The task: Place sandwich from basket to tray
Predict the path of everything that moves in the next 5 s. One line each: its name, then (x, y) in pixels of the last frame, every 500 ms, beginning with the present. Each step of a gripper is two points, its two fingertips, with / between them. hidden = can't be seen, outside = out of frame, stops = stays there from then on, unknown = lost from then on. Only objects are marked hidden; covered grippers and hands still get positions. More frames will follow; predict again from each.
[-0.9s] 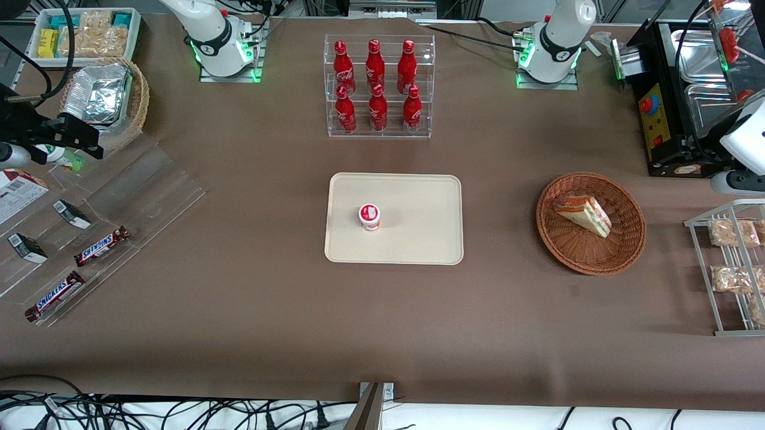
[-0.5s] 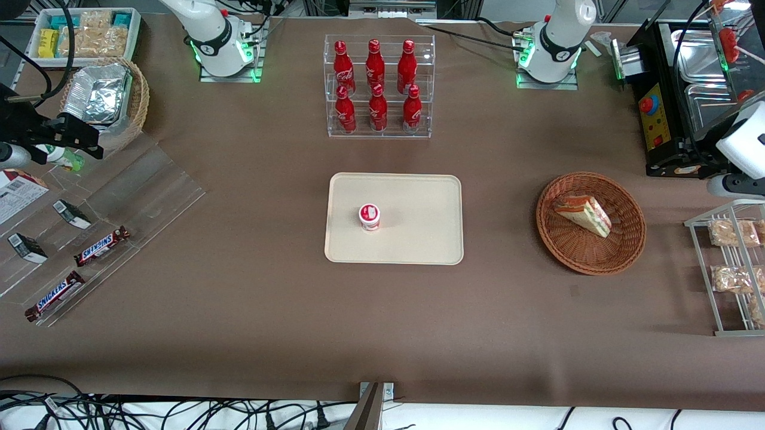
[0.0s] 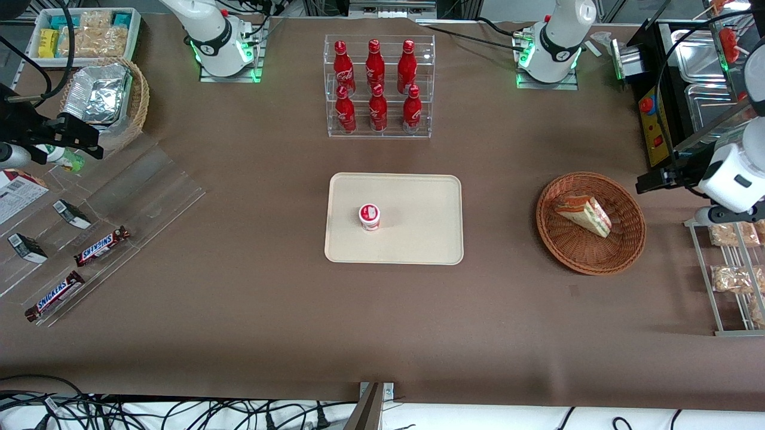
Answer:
wrapped triangular sandwich: (585, 215) (585, 215) (585, 215) (585, 215) (585, 215) (585, 215) (586, 215) (594, 214) (614, 213) (583, 208) (543, 204)
gripper: (639, 189)/(683, 184) (619, 208)/(652, 188) (600, 221)/(623, 195) (586, 220)/(603, 195) (579, 218)/(595, 194) (577, 222)/(591, 197) (579, 217)/(585, 206) (591, 211)/(596, 204) (612, 207)/(617, 202) (592, 202)/(599, 198) (539, 189)/(546, 187)

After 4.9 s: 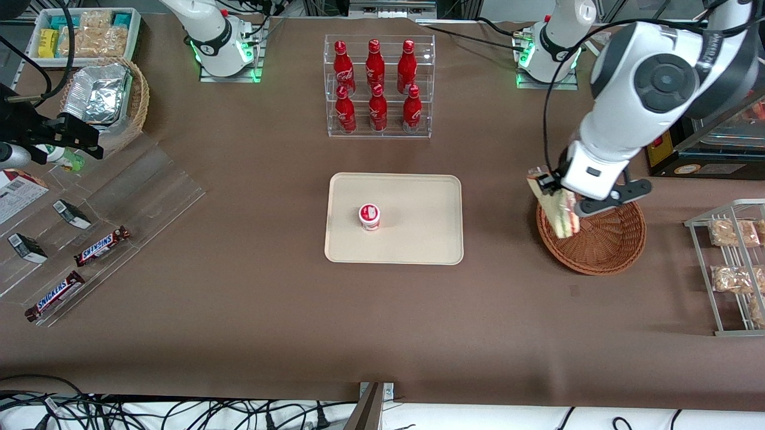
wrapped triangular sandwich: (555, 204) (494, 203) (452, 211) (442, 212) (436, 213) stops
gripper: (549, 192)/(557, 189) (489, 183)/(497, 182) (445, 190)/(452, 191) (436, 196)/(443, 196) (434, 198)/(439, 198) (430, 199)/(438, 200) (419, 200)/(448, 201) (442, 220)/(480, 215) (495, 234)/(535, 222) (527, 237)/(566, 221) (566, 228)/(608, 215)

